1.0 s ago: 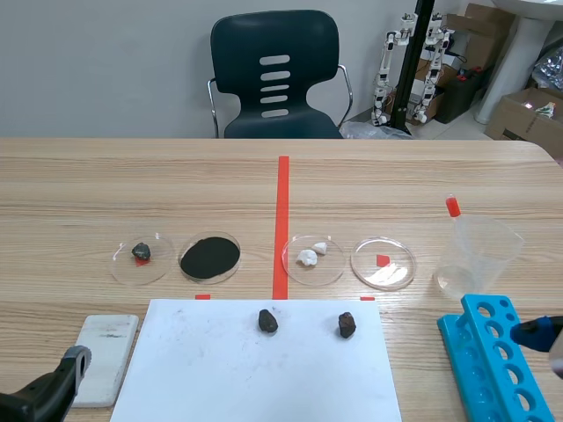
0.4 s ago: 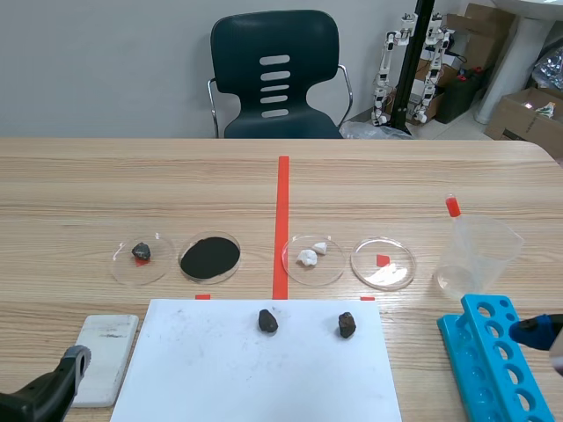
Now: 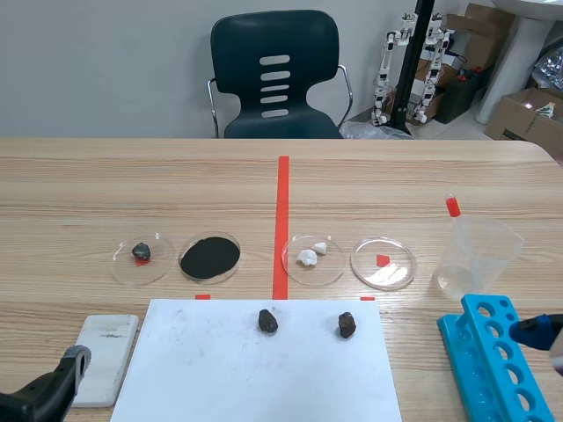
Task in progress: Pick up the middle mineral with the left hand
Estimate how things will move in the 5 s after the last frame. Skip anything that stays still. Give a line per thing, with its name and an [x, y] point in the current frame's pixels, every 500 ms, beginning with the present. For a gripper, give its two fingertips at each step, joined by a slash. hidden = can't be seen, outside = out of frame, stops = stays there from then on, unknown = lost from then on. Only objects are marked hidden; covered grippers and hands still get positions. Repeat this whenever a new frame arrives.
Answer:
robot's left gripper: outside/[73, 349] outside/[73, 349] outside/[78, 323] [53, 307]/[140, 330] [146, 313]/[218, 338] [183, 291]/[253, 303] [204, 307]/[272, 314] [232, 295]/[300, 301] [231, 315]/[298, 322] [244, 316]/[289, 321] [260, 317]/[274, 318]

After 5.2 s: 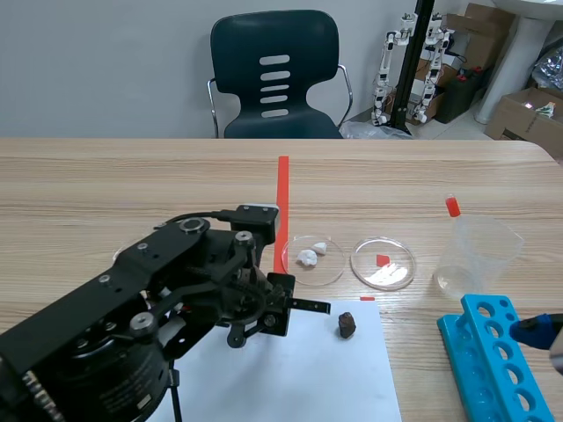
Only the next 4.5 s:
dark brown mineral: hidden hidden [99, 260] [48, 283] [38, 294] [29, 304] [23, 310] stops
robot's left gripper: [258, 306]/[272, 307] [201, 278]/[215, 278] [104, 260]/[123, 263] [34, 290]/[54, 297] [12, 310]/[32, 318] stops

